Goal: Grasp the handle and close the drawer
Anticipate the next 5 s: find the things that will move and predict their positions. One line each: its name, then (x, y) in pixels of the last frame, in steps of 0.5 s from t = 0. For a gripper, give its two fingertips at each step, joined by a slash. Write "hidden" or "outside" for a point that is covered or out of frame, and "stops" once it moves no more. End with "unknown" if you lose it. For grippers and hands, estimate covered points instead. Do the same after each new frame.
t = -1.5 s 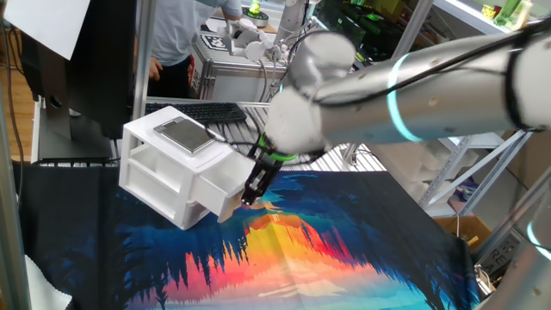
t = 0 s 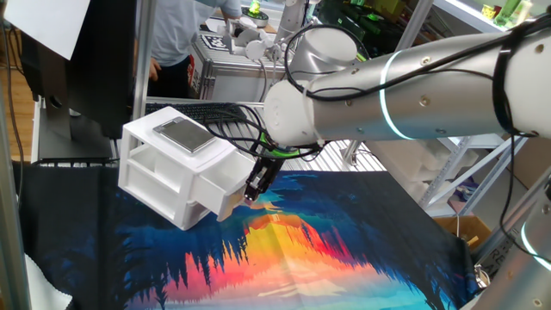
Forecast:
white plastic drawer with white knob: (212, 177) (208, 176) (203, 175) (202, 174) (200, 173) (197, 172) (193, 171) (189, 170) (185, 168) (178, 165) (175, 163)
gripper: (253, 194)/(249, 200) (250, 193)/(245, 198) (247, 192)/(242, 198) (246, 192)/(241, 197) (244, 191)/(239, 196) (241, 191)/(236, 195) (240, 191)/(235, 195) (235, 189)/(230, 194) (229, 189)/(223, 194) (220, 186)/(213, 190) (217, 184)/(210, 188)

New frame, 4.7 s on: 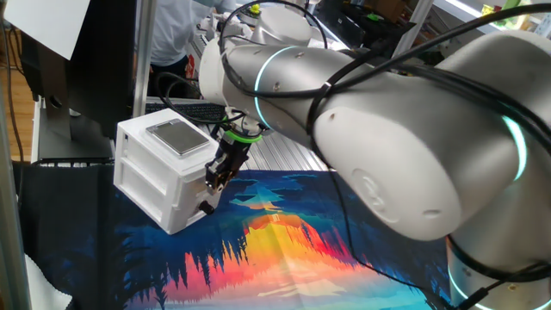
gripper: (219, 185)/(213, 189) (212, 184)/(205, 188) (211, 182)/(204, 186) (209, 183)/(203, 187) (209, 183)/(203, 186) (209, 183)/(203, 186) (209, 183)/(203, 187) (235, 179)/(223, 189) (248, 175)/(233, 191) (249, 172)/(239, 191) (247, 171)/(245, 193)

